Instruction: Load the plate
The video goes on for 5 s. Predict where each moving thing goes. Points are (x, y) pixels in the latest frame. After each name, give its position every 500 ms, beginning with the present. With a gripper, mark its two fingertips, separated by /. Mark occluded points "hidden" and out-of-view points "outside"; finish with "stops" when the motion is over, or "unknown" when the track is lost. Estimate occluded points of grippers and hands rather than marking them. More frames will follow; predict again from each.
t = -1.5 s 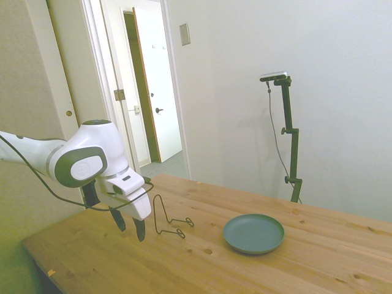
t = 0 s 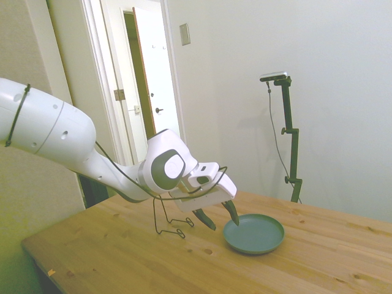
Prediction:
teal round plate: (254, 234) (254, 234) (254, 234) (254, 234) (255, 235) (247, 232) (212, 200) (178, 186) (173, 186) (164, 190) (163, 199)
gripper: (234, 221)/(213, 226) (234, 227)/(215, 231) (238, 229)/(219, 233) (235, 232)/(220, 234) (230, 231)/(223, 232) (223, 230)/(223, 230) (190, 186)/(190, 186) (160, 165)/(160, 165) (157, 163)/(157, 163) (153, 167)/(153, 167) (152, 175)/(152, 175)

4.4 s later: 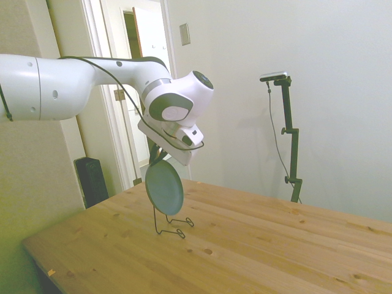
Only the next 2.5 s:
teal round plate: (164, 187) (163, 198) (162, 202) (163, 204) (164, 205) (166, 206)
gripper: (153, 164)/(153, 164) (152, 174)/(152, 174) (152, 178)/(152, 178) (154, 182)/(154, 182) (154, 181)/(154, 181) (157, 182)/(152, 177)

